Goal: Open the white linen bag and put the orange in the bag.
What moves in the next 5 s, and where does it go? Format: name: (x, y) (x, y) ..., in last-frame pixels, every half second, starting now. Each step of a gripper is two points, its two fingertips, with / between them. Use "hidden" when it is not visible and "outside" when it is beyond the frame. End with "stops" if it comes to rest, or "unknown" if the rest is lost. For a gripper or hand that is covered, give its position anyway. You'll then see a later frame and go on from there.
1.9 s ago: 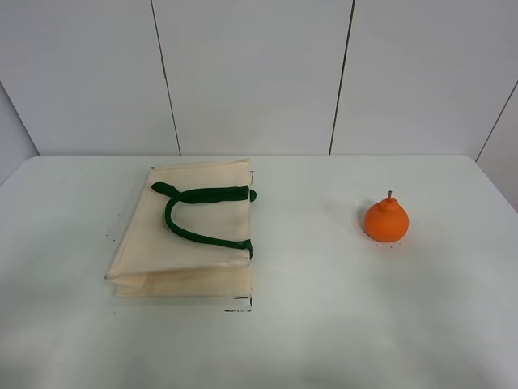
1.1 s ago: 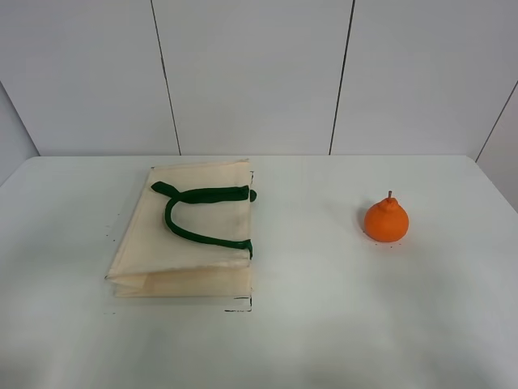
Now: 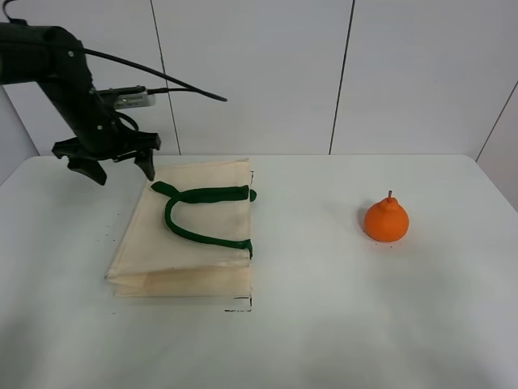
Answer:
white linen bag with green handles: (189, 230) (189, 230) (191, 231) (192, 231) (191, 226) (190, 219) (196, 210) (202, 208) stops
left gripper: (103, 184)/(151, 180) (149, 206)/(194, 205) (162, 216)/(188, 215) (174, 226)/(182, 225) (176, 164)/(182, 164) (175, 85)/(181, 86) (170, 64)/(177, 65) stops
right gripper: outside outside outside outside outside outside (408, 187)/(464, 186) (390, 202)/(440, 199) (367, 224)/(412, 216) (368, 224)/(414, 217) (378, 213)/(397, 206)

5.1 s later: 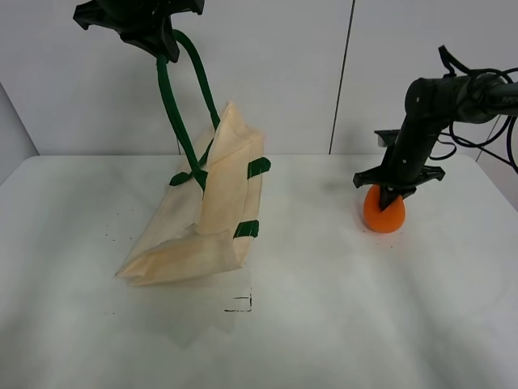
orange with stem: (384, 210) (325, 128) (246, 146) (227, 183) (211, 205) (205, 210) stops
left gripper: (169, 60)/(176, 61) (164, 51)/(171, 51) stops
right gripper: (380, 210)/(393, 203) (321, 130)/(340, 124) (241, 145)/(265, 140) (214, 166)/(253, 167) (233, 172)/(278, 166) (296, 162)/(342, 154) (372, 148)/(418, 145) (392, 151)/(441, 151) (441, 196)/(507, 191) (495, 306)/(516, 301) outside

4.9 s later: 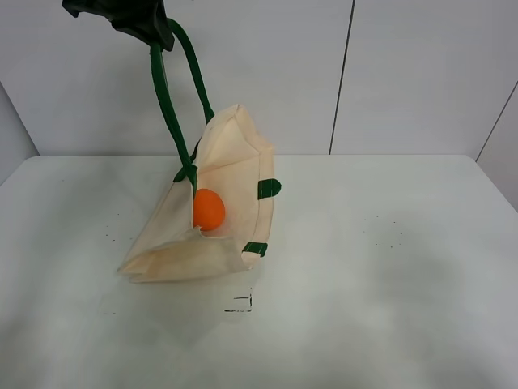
white linen bag with green handles: (209, 207) (209, 207) (212, 225) (212, 231) stops
left gripper: (163, 49)/(171, 50) (165, 51)/(173, 53) (201, 124)/(212, 124) (204, 185)/(230, 186) (176, 172)/(213, 172) (124, 154)/(165, 154) (82, 151)/(127, 151) (35, 177)/(82, 176) (0, 199)/(48, 197) outside outside

